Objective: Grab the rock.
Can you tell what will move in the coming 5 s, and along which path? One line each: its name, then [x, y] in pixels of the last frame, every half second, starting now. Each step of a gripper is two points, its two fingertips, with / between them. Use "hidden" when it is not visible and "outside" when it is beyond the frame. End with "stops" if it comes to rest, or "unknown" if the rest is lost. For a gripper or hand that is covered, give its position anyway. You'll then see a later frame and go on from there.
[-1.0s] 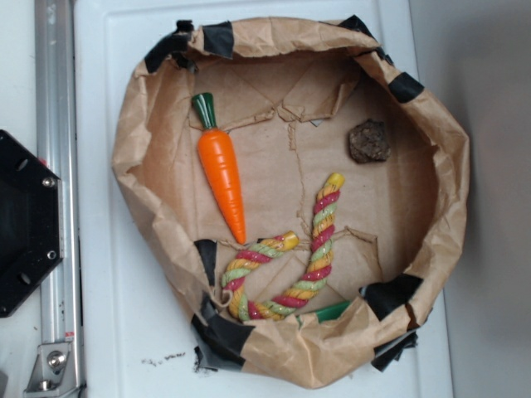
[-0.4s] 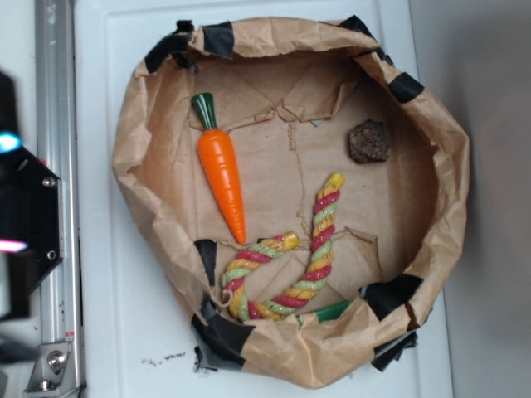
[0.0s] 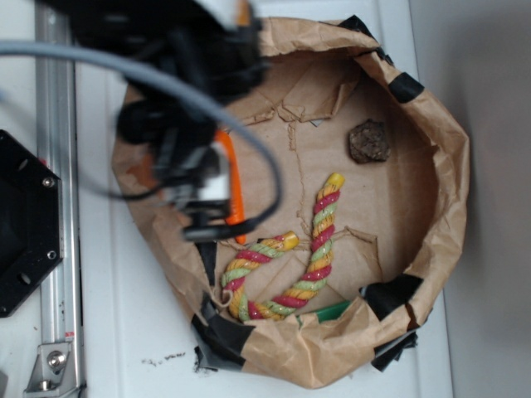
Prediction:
dark brown rock: [369, 142] hidden [369, 142] hidden hidden hidden hidden hidden [357, 158] hidden hidden
multicolored twisted rope: [287, 262] [287, 262] [287, 262] [293, 261] [298, 259] stops
robot's right gripper: [222, 84]/[221, 183] [294, 126]/[306, 201] [290, 127]/[298, 202] [340, 119]/[344, 190] [370, 129]/[376, 200] [379, 126]/[383, 184] [341, 147]/[341, 185] [275, 130]/[278, 155] [291, 131]/[292, 162] [380, 128]/[352, 188] [376, 140]/[341, 204]

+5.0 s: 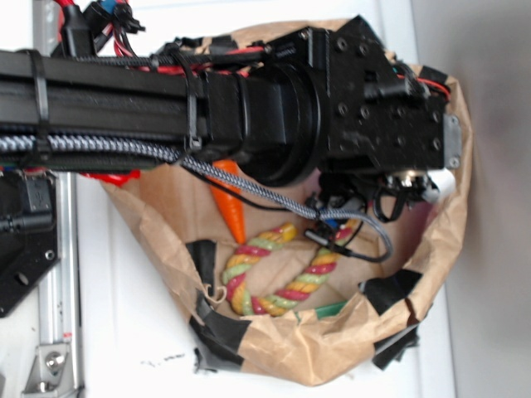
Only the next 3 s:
robot's right gripper: [376, 140]/[341, 204] [345, 144]/[322, 193] [332, 153]/[322, 177] [334, 148]/[320, 183] [382, 133]/[351, 197] [394, 146]/[360, 209] [358, 163]/[330, 211]

